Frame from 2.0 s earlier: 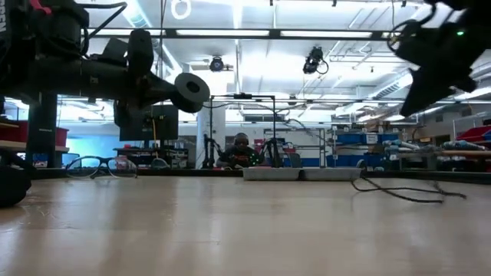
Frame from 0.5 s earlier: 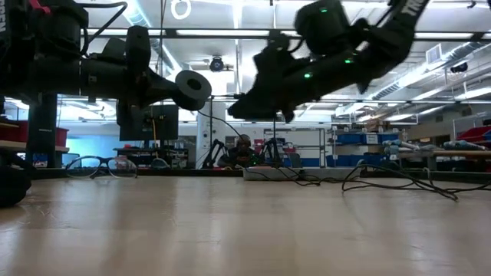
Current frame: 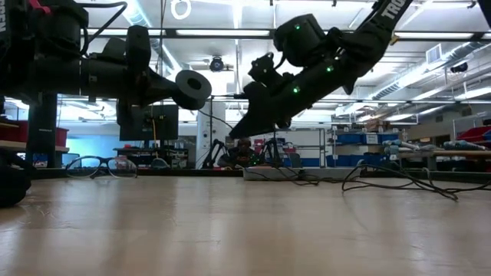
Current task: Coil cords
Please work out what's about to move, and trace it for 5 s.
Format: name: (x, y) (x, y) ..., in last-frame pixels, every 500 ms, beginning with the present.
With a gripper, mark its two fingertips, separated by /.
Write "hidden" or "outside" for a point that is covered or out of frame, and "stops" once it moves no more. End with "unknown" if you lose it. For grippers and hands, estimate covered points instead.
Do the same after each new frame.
black spool: (192, 90) (196, 94) (201, 97) (206, 100) (203, 84) (199, 68) (199, 66) (199, 65) (200, 64) (201, 68) (202, 79)
thin black cord: (365, 175) (365, 176) (365, 177) (365, 178) (371, 176) (376, 175) (376, 176) (370, 177) (363, 177) (359, 177) (358, 175)
robot's left gripper: (182, 89)/(182, 89) (184, 102)/(184, 102) (197, 108)/(197, 108) (198, 96)/(198, 96) (199, 87)/(199, 87) (187, 69)/(187, 69) (187, 67)/(187, 67) (188, 67)/(188, 67) (189, 66)/(189, 66) (189, 67)/(189, 67) (192, 85)/(192, 85)
robot's right gripper: (231, 136)/(234, 136) (241, 107)/(241, 107) (195, 75)/(195, 75) (192, 113)/(193, 114) (224, 164)/(226, 164) (370, 165)/(370, 165) (394, 93)/(394, 95) (330, 96)/(333, 103) (243, 144)/(248, 148) (214, 159)/(218, 161) (237, 125)/(237, 125)

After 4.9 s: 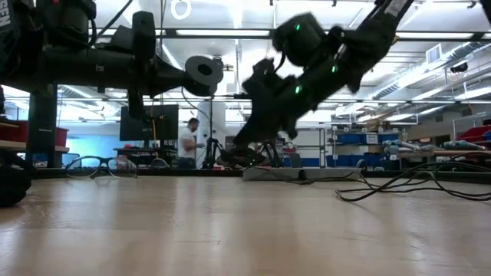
black spool: (203, 76) (201, 93) (201, 88) (201, 86) (200, 94) (201, 100) (208, 96) (209, 90) (204, 88) (198, 90) (198, 88)
thin black cord: (359, 176) (355, 167) (356, 169) (358, 170) (358, 165) (354, 159) (357, 171) (360, 177) (363, 178) (368, 178) (352, 181)
robot's left gripper: (192, 79)/(192, 79) (190, 95)/(190, 95) (190, 89)/(190, 89) (190, 87)/(190, 87) (189, 95)/(189, 95) (192, 100)/(192, 100) (200, 100)/(200, 100) (200, 93)/(200, 93) (188, 92)/(188, 92) stops
robot's right gripper: (234, 142)/(234, 142) (235, 87)/(235, 88) (245, 102)/(245, 102) (267, 128)/(267, 128) (271, 101)/(271, 101) (238, 67)/(238, 67) (190, 67)/(190, 67) (209, 123)/(209, 123) (249, 163)/(250, 165) (356, 167)/(356, 168) (339, 113)/(340, 115)

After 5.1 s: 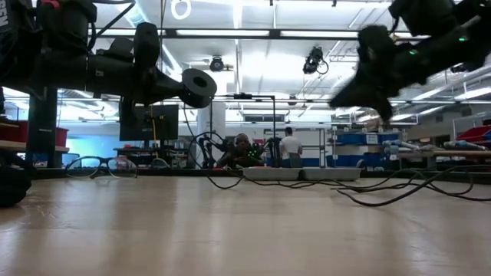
black spool: (198, 88) (198, 87) (197, 86) (197, 90) (197, 99) (198, 95) (198, 92) (199, 89) (199, 87) (199, 86) (199, 82)
thin black cord: (350, 181) (350, 181) (350, 181) (353, 178) (359, 172) (353, 174) (347, 176) (354, 174) (360, 177) (356, 178) (356, 178)
robot's left gripper: (187, 89)/(187, 89) (187, 89)/(187, 89) (187, 87)/(187, 87) (187, 90)/(187, 90) (188, 103)/(188, 103) (193, 103)/(193, 103) (189, 93)/(189, 93) (188, 89)/(188, 89) (187, 88)/(187, 88) stops
robot's right gripper: (327, 102)/(327, 104) (256, 134)/(258, 138) (216, 163)/(221, 166) (236, 163)/(236, 164) (246, 90)/(246, 90) (184, 84)/(184, 84) (231, 147)/(232, 147) (348, 168)/(348, 168) (343, 121)/(345, 125) (270, 124)/(273, 128) (238, 158)/(241, 158)

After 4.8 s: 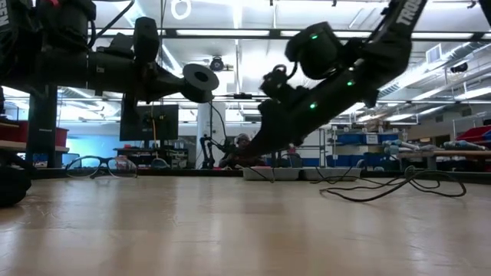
black spool: (199, 83) (199, 79) (199, 93) (203, 99) (208, 104) (211, 102) (207, 101) (216, 98) (233, 92) (238, 88) (240, 84)
thin black cord: (356, 178) (356, 178) (359, 173) (347, 165) (338, 162) (338, 170) (338, 174) (342, 176) stops
robot's left gripper: (188, 85)/(188, 85) (189, 81)/(189, 81) (189, 94)/(189, 94) (193, 98)/(193, 98) (199, 103)/(199, 103) (199, 103)/(199, 103) (198, 99)/(198, 99) (202, 94)/(202, 94) (225, 92)/(225, 92) (226, 97)/(226, 97) (228, 90)/(228, 90)
robot's right gripper: (242, 155)/(246, 155) (250, 172)/(251, 172) (267, 119)/(267, 120) (246, 87)/(246, 87) (217, 61)/(217, 61) (194, 82)/(194, 82) (227, 137)/(227, 137) (260, 136)/(260, 136) (303, 169)/(304, 171) (346, 151)/(346, 157) (305, 129)/(307, 132)

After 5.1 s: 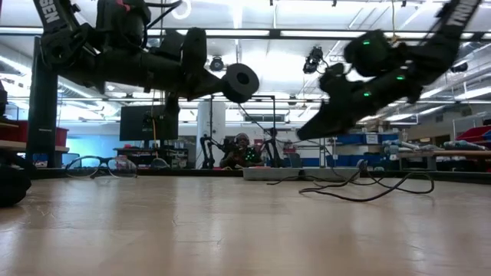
black spool: (240, 83) (241, 82) (242, 84) (241, 86) (240, 89) (239, 93) (236, 97) (235, 98) (233, 105) (232, 103) (234, 94)
thin black cord: (344, 175) (344, 175) (344, 175) (342, 175) (332, 174) (322, 173) (322, 170) (322, 168) (320, 169) stops
robot's left gripper: (228, 86)/(228, 86) (230, 86)/(230, 86) (230, 86)/(230, 86) (229, 94)/(229, 94) (227, 104)/(227, 104) (227, 94)/(227, 94) (224, 99)/(224, 99) (224, 102)/(224, 102) (222, 106)/(222, 106) (222, 108)/(222, 108) (225, 93)/(225, 93)
robot's right gripper: (296, 135)/(297, 137) (287, 150)/(287, 152) (290, 152)/(290, 154) (291, 140)/(291, 141) (253, 83)/(253, 83) (226, 121)/(226, 121) (257, 130)/(258, 130) (276, 95)/(276, 96) (234, 109)/(234, 109) (263, 80)/(263, 80) (315, 147)/(316, 147)

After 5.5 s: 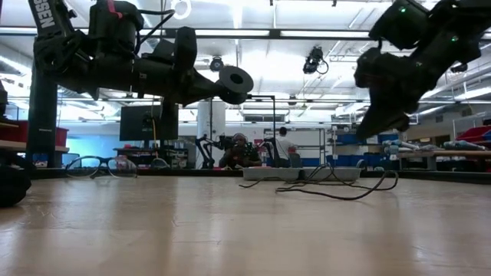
black spool: (235, 85) (236, 85) (238, 79) (239, 76) (239, 75) (239, 73) (238, 76) (237, 82) (236, 87) (234, 97) (236, 87)
thin black cord: (322, 173) (321, 172) (321, 172) (321, 172) (321, 172) (321, 172) (320, 170) (320, 168) (319, 166) (311, 163) (315, 159)
robot's left gripper: (223, 90)/(223, 90) (223, 90)/(223, 90) (226, 83)/(226, 83) (227, 82)/(227, 82) (227, 80)/(227, 80) (227, 78)/(227, 78) (227, 78)/(227, 78) (227, 76)/(227, 76) (225, 92)/(225, 92) (223, 99)/(223, 99) (224, 91)/(224, 91)
robot's right gripper: (356, 138)/(356, 139) (321, 106)/(322, 108) (285, 123)/(286, 123) (285, 135)/(286, 135) (285, 134)/(287, 134) (289, 139)/(290, 138) (288, 139)/(290, 137) (289, 146)/(290, 145) (281, 105)/(281, 105) (239, 79)/(239, 79) (288, 90)/(288, 90)

